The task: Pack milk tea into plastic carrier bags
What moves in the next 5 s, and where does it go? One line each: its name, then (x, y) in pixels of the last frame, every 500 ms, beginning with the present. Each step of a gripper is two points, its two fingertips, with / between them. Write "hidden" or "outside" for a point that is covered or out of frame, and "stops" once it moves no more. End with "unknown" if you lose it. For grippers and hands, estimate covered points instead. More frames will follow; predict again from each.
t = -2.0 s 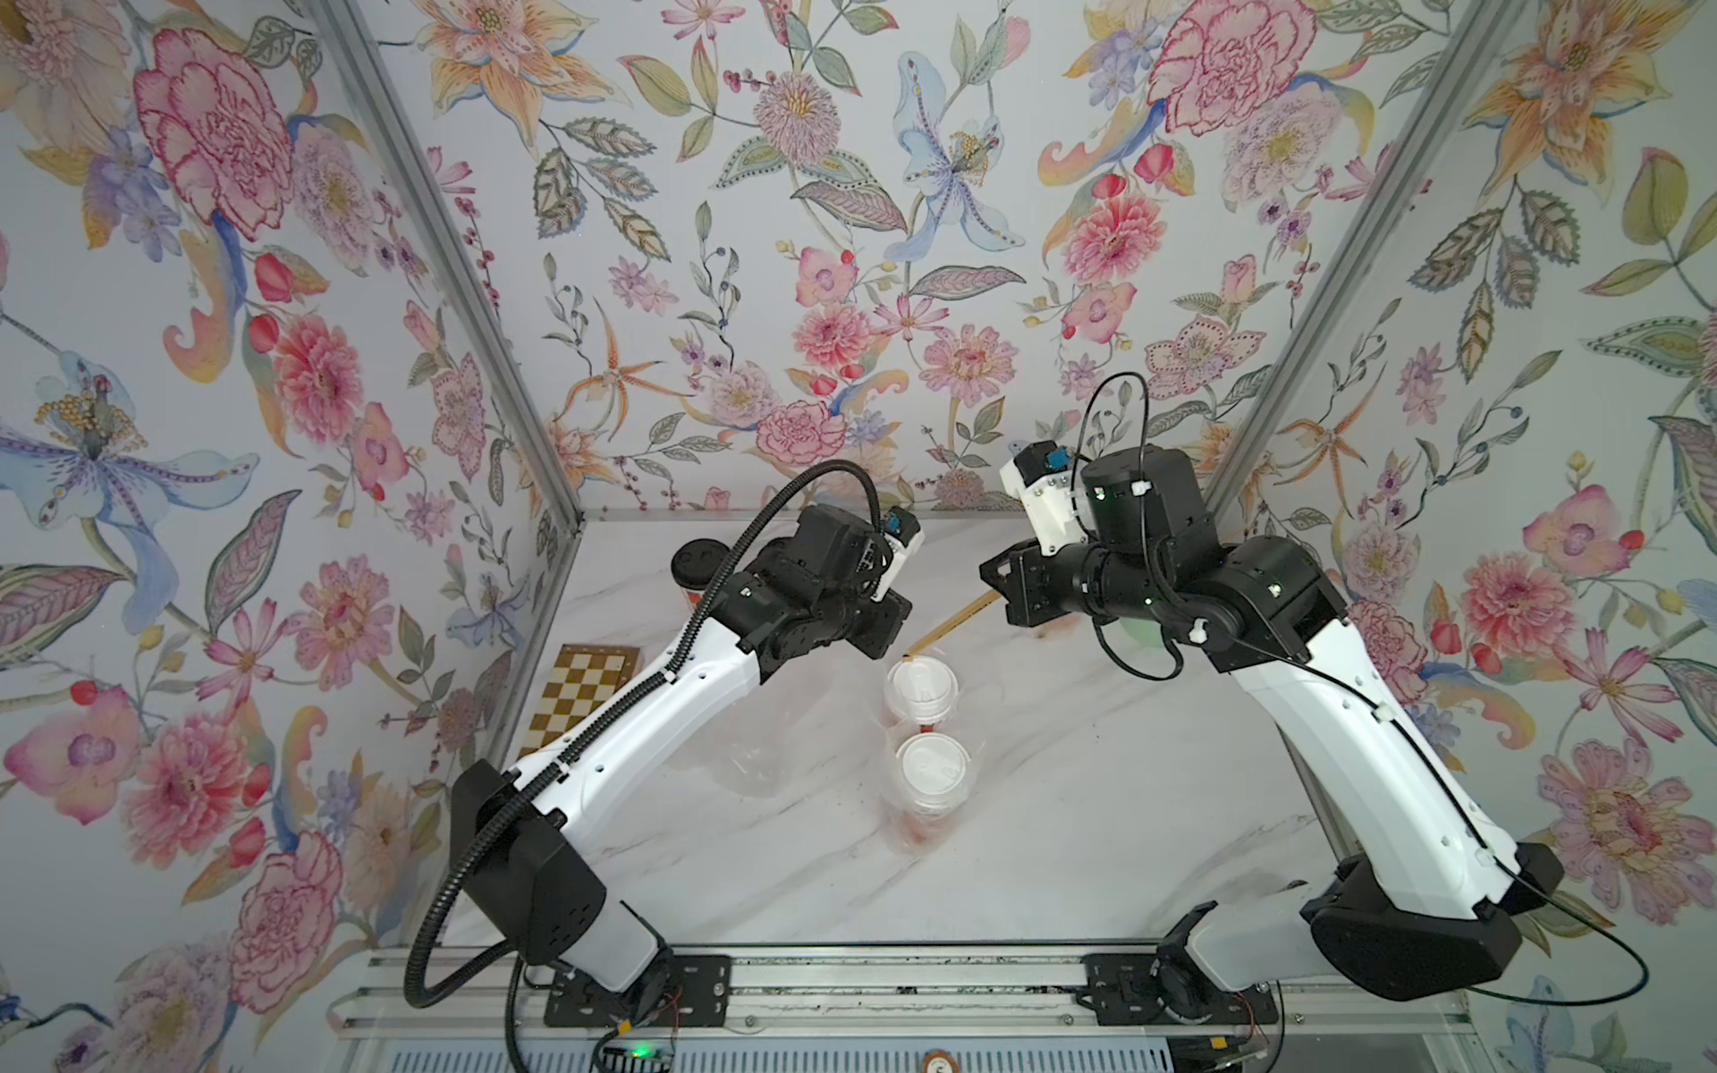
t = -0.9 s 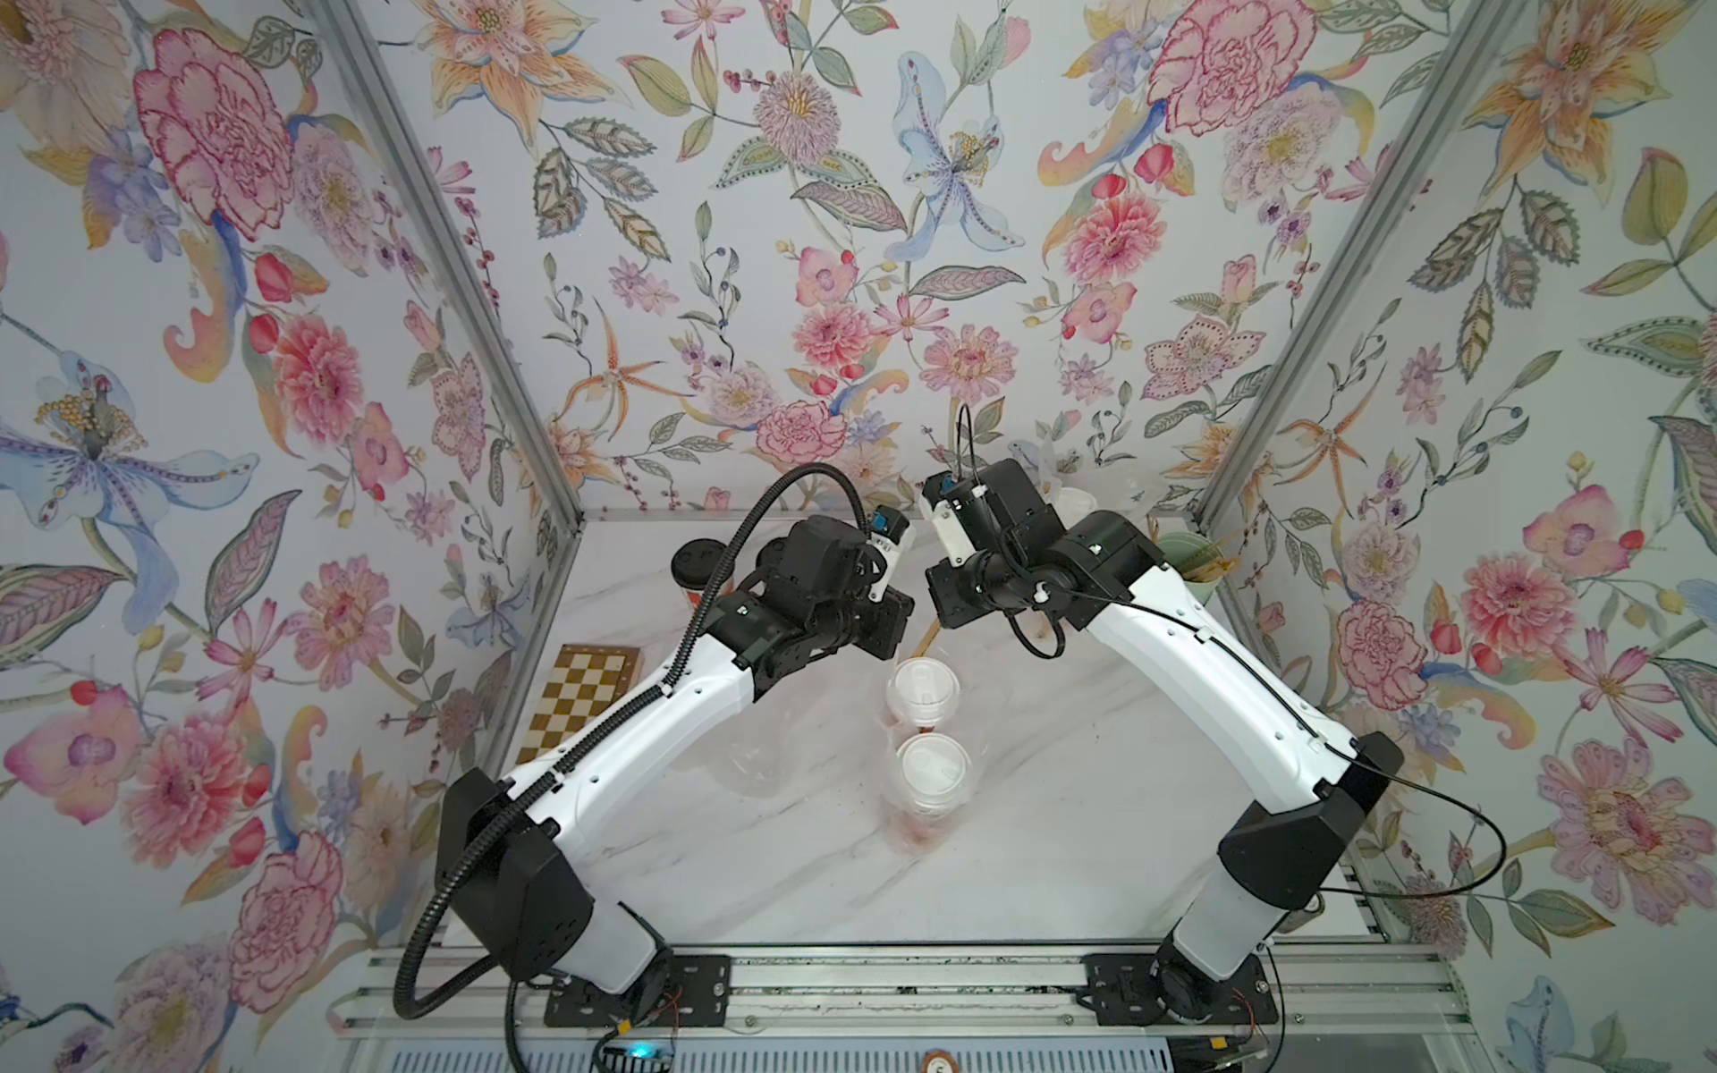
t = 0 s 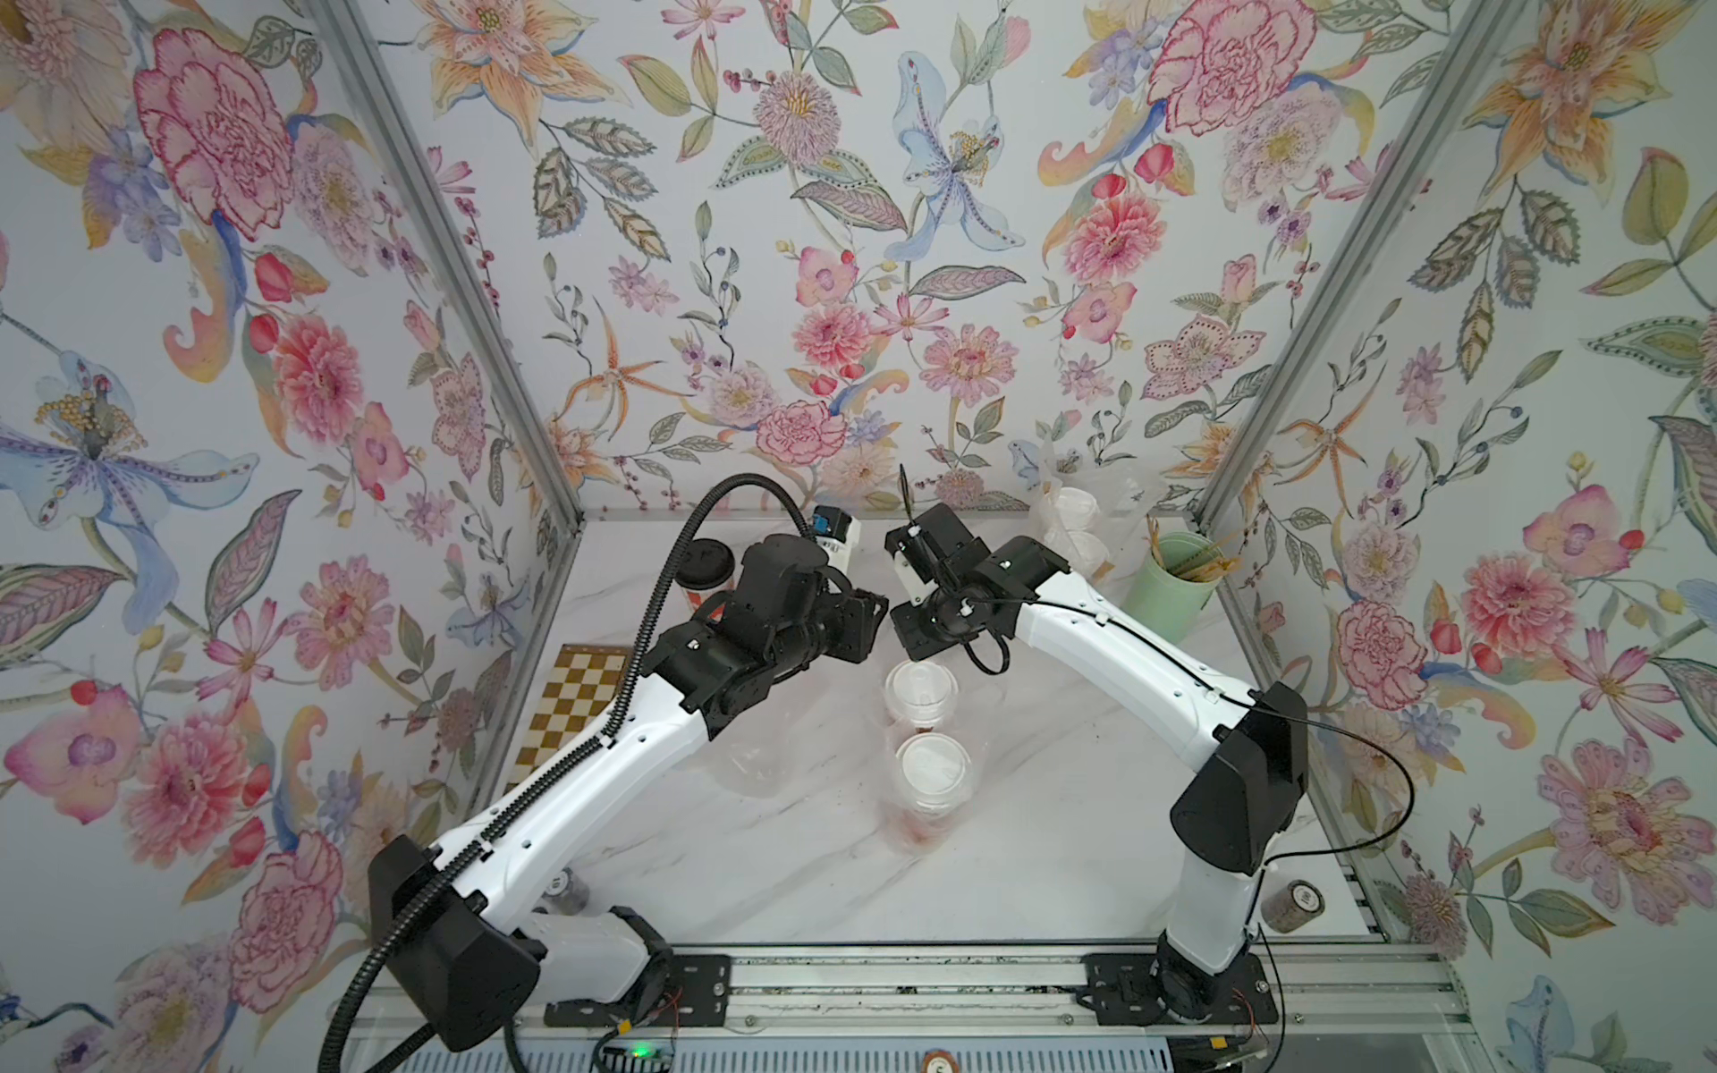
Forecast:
paper-wrapped straw: (1189, 569) (1189, 569) hidden hidden (1189, 569) (1186, 568) (1183, 566) (1182, 565) (1180, 560) (1190, 540) (1182, 513)
right gripper: (909, 638)/(918, 641) (955, 604)/(971, 615) (1100, 534)/(1108, 553) (1152, 552)/(1162, 568) (1182, 558)/(1192, 571) (1183, 539)/(1191, 555) (1190, 528)/(1199, 545) (1198, 535)/(1206, 547) (1198, 528)/(1203, 535) (1213, 504)/(1219, 509) (1218, 467)/(1223, 473)

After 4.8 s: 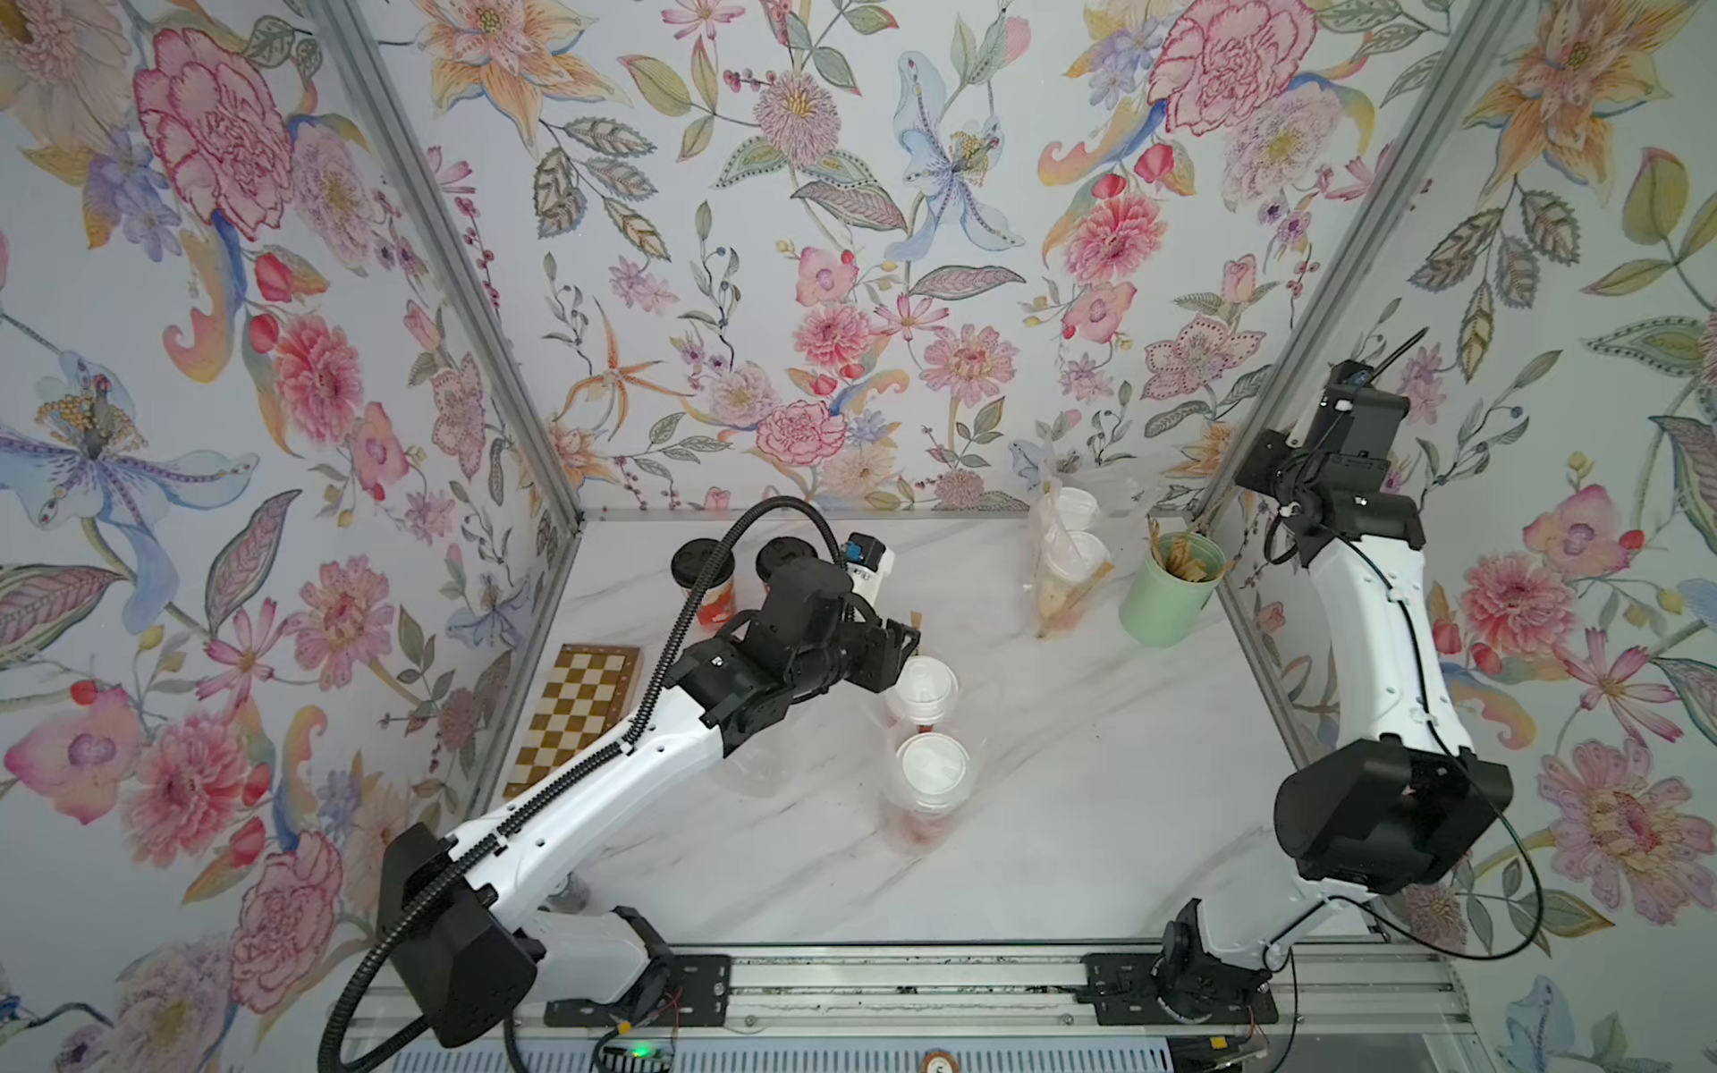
paper-wrapped straw: (1205, 518) (1148, 506) (1063, 531) (993, 624) (958, 709) (949, 744) (943, 756) (934, 793) (932, 809) stops
left gripper: (912, 646)/(907, 655) (917, 658)/(907, 678) (920, 680)/(905, 714) (903, 706)/(891, 739) (908, 759)/(893, 788) (902, 770)/(891, 797) (904, 770)/(893, 797) (904, 770)/(893, 797) (904, 754)/(892, 782) (903, 727)/(891, 757) (902, 700)/(889, 732)
right gripper: (1234, 475)/(1240, 480) (1194, 456)/(1198, 463) (1121, 474)/(1124, 482) (1046, 561)/(1048, 569) (992, 642)/(994, 650) (974, 678)/(975, 686) (963, 699)/(966, 708) (948, 763)/(950, 771) (950, 763)/(958, 778) (963, 721)/(980, 748) (977, 679)/(1003, 718)

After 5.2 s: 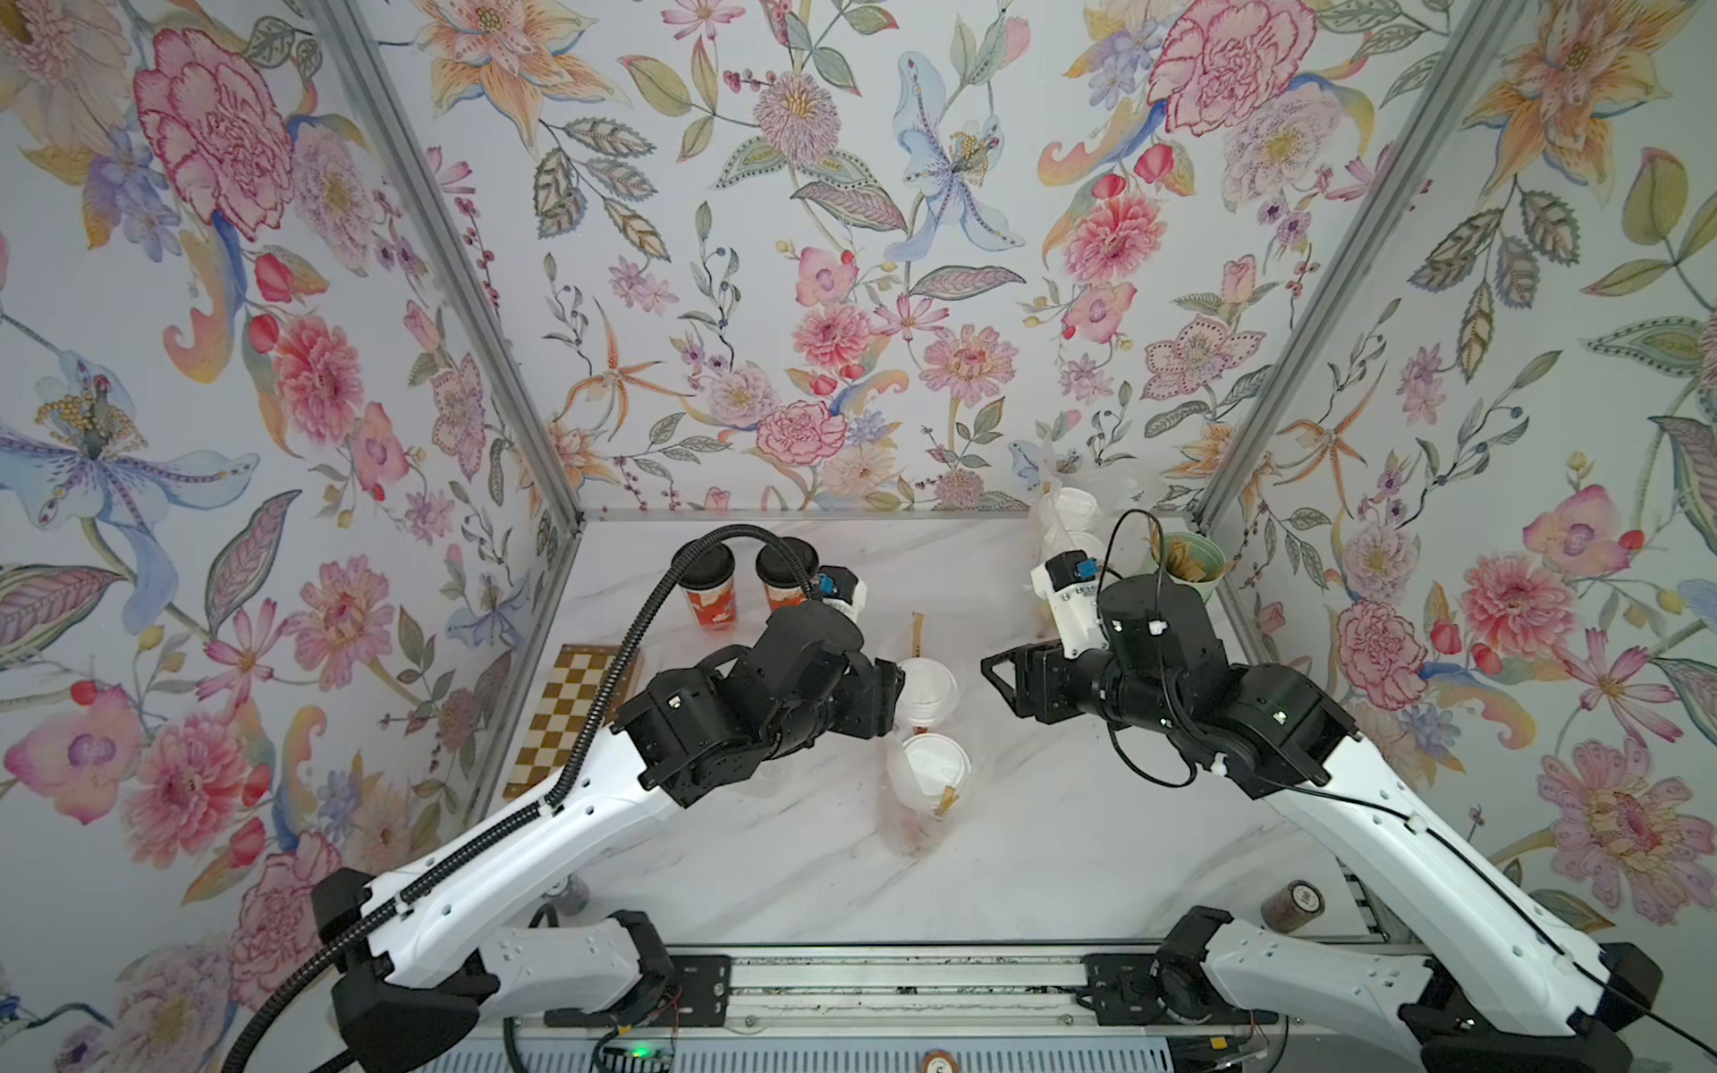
paper-wrapped straw: (915, 644) (915, 647) (924, 638) (946, 593) (960, 535) (971, 496) (969, 484) stops
paper-wrapped straw: (936, 815) (936, 815) (950, 801) (974, 741) (973, 663) (985, 612) (978, 601) stops
white-lidded milk tea cup: (920, 703) (920, 703) (931, 696) (954, 654) (961, 589) (969, 547) stops
white-lidded milk tea cup: (928, 786) (928, 786) (942, 773) (968, 720) (970, 649) (979, 601) stops
clear plastic carrier bag: (928, 748) (933, 748) (946, 737) (969, 685) (977, 615) (985, 569) (980, 558) stops
left gripper: (901, 689)/(888, 722) (903, 696)/(894, 715) (911, 689)/(906, 697) (924, 625)/(919, 633) (935, 548)/(929, 556) (944, 504)/(939, 512) (938, 488)/(931, 504) (930, 477)/(920, 502) (893, 511)/(883, 540) (845, 616)/(831, 643) (833, 702)/(818, 717)
right gripper: (982, 663)/(1011, 705) (989, 676)/(1004, 699) (1000, 666)/(1003, 674) (1018, 605)/(1021, 613) (1039, 543)/(1042, 551) (1049, 499)/(1052, 507) (1045, 490)/(1049, 501) (1042, 476)/(1052, 494) (1037, 491)/(1051, 515) (1027, 543)/(1043, 565) (1023, 571)/(1039, 591)

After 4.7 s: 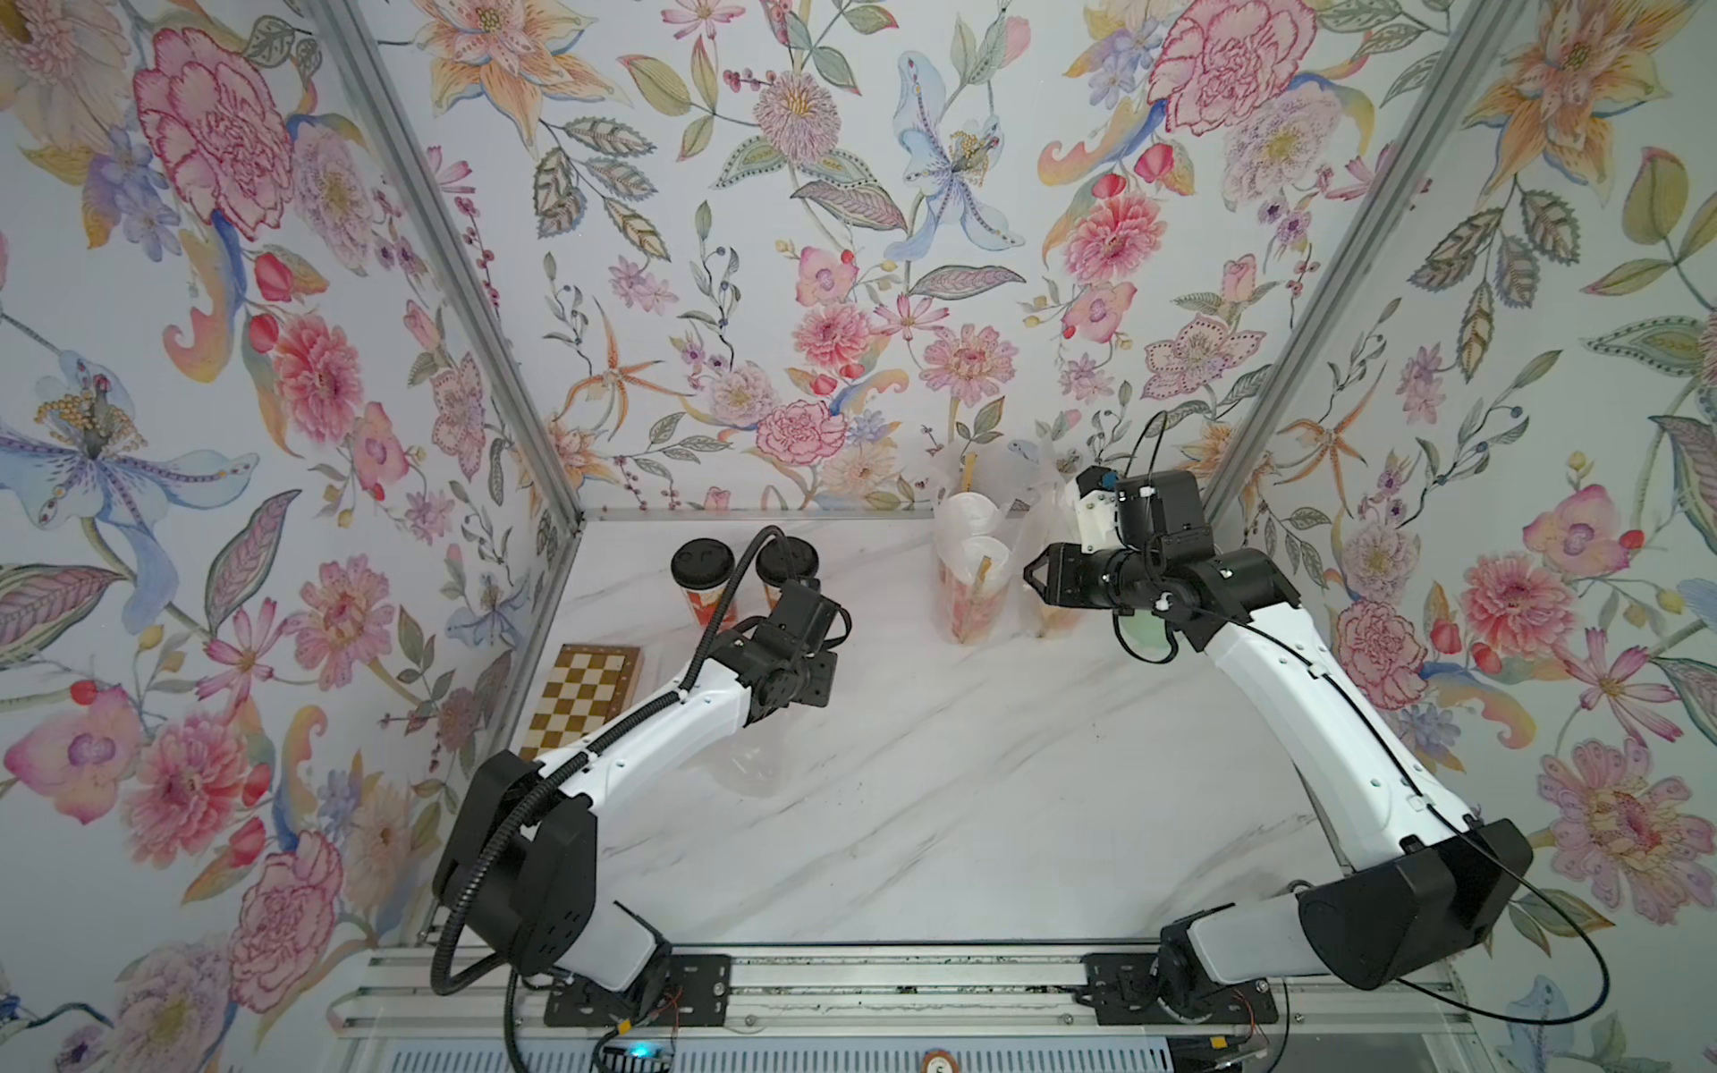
clear plastic carrier bag: (751, 722) (757, 728) (829, 735) (864, 732) (893, 727) (931, 727) stops
left gripper: (826, 681)/(808, 703) (838, 720)/(828, 729) (950, 763)/(943, 770) (968, 792)/(962, 800) (1028, 758)/(1023, 766) (1078, 746)/(1073, 754) (1070, 756)/(1065, 765) (1068, 756)/(1062, 765) (1057, 730)/(1052, 738) (1024, 726)/(1019, 734) (973, 716)/(968, 724)
right gripper: (1022, 571)/(1038, 590) (1024, 571)/(1040, 592) (1043, 564)/(1059, 587) (1050, 570)/(1064, 592) (1079, 597)/(1092, 621) (1115, 615)/(1129, 637) (1105, 628)/(1119, 649) (1097, 644)/(1111, 668) (1065, 687)/(1076, 716) (1018, 729)/(1028, 745) (990, 725)/(994, 732)

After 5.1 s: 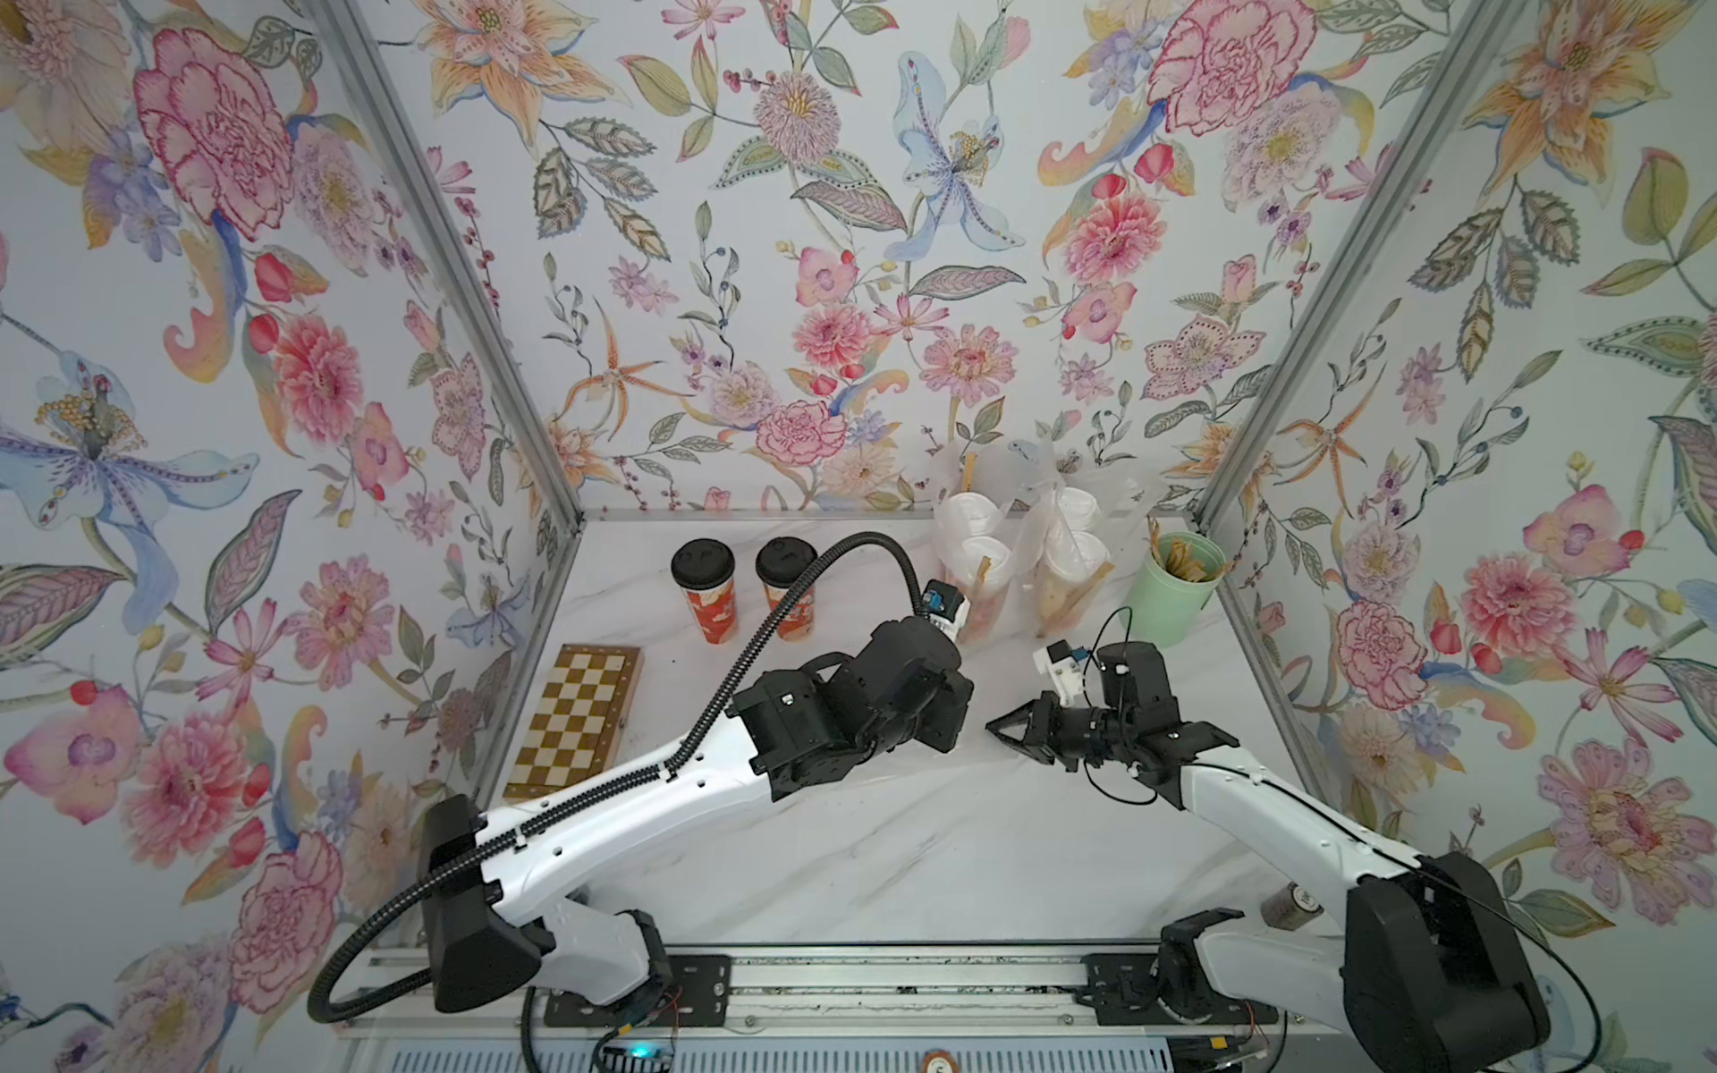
clear plastic carrier bag: (934, 730) (941, 717) (963, 760) (958, 772) (962, 763) (954, 758) (951, 771) stops
left gripper: (963, 714)/(958, 722) (924, 669)/(919, 677) (939, 719)/(934, 727) (942, 723)/(936, 731) (899, 700)/(894, 708) (891, 681)/(883, 695) (891, 671)/(877, 705) (889, 623)/(873, 665) (856, 578)/(824, 596) (821, 564)/(766, 566) (821, 569)/(759, 569)
right gripper: (985, 724)/(987, 730) (973, 674)/(976, 680) (963, 687)/(965, 693) (960, 697)/(963, 703) (994, 690)/(996, 698) (1006, 700)/(1009, 705) (1006, 706)/(1009, 714) (1002, 706)/(1005, 714) stops

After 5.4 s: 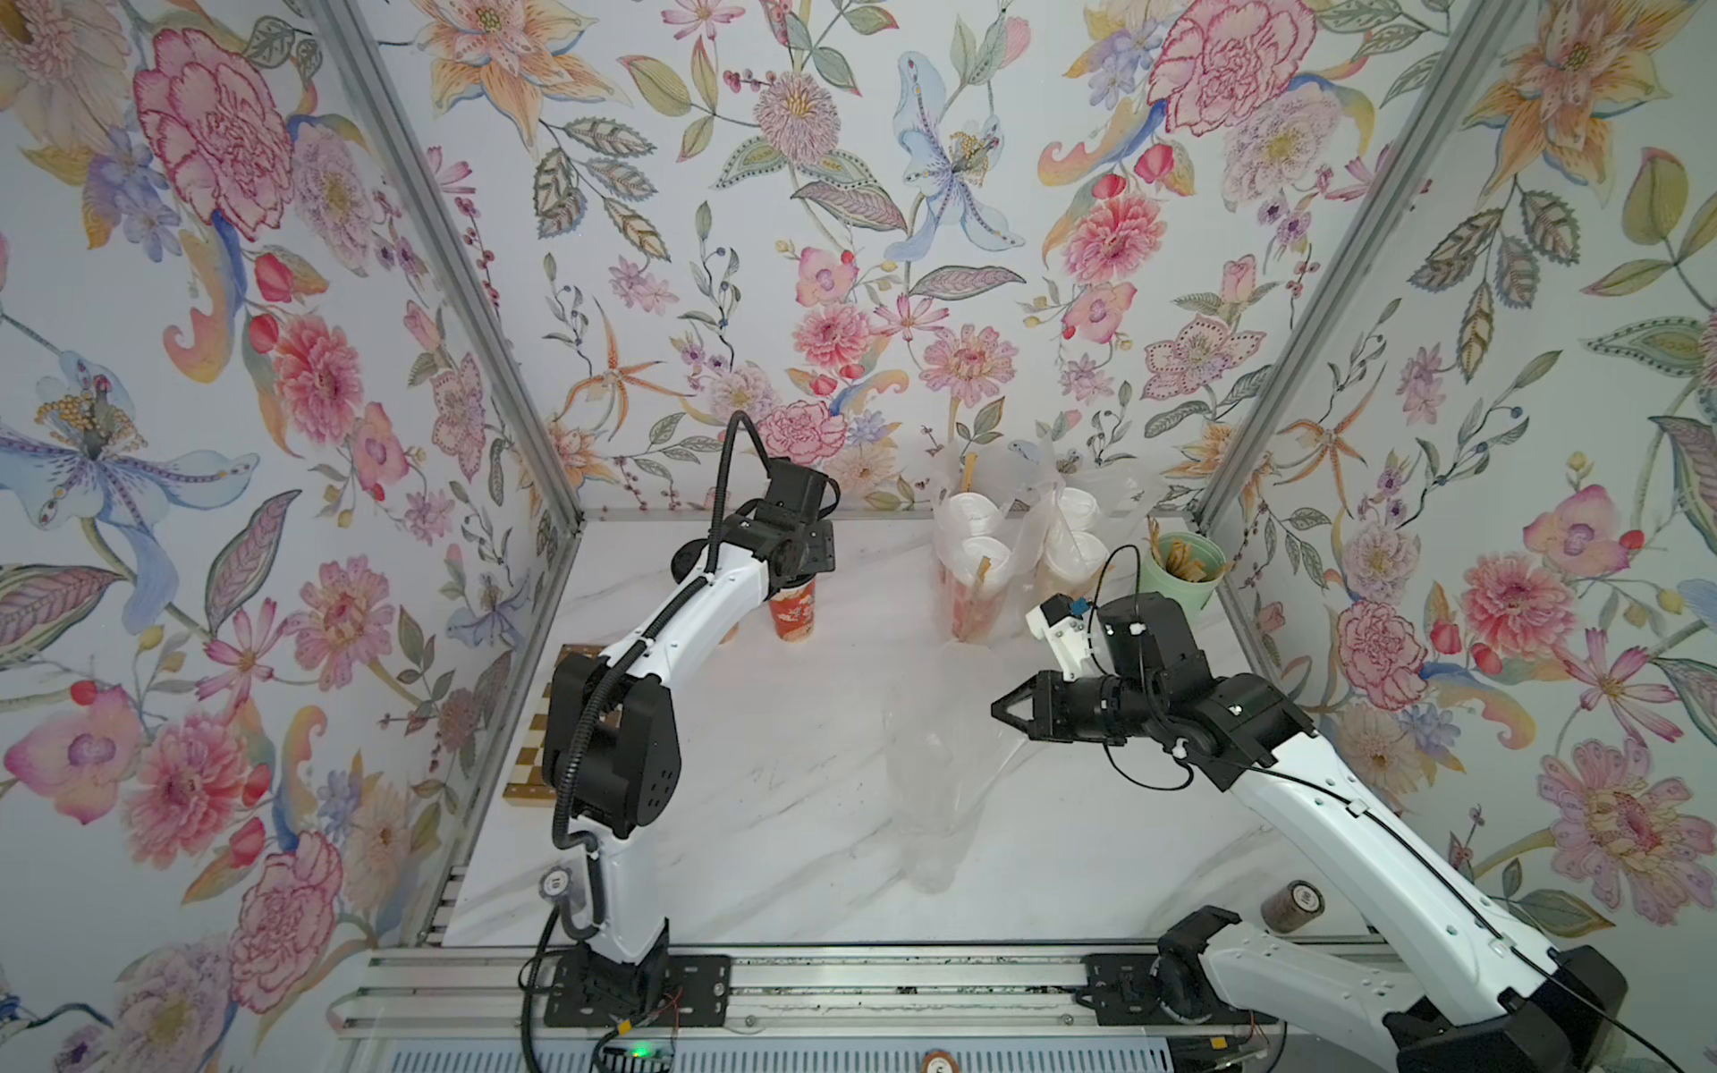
red cup with black lid: (789, 587) (789, 587) (789, 587) (789, 587) (794, 592) (822, 575) (870, 563) (925, 588) (944, 646) (940, 678) (947, 681)
left gripper: (821, 571)/(759, 571) (818, 571)/(762, 571) (816, 573)/(764, 573) (816, 574)/(765, 574) (818, 577)/(767, 577) (848, 559)/(795, 559) (899, 547)/(840, 549) (956, 568)/(893, 572) (976, 625)/(913, 627) (972, 661)/(911, 661) (979, 668)/(920, 668)

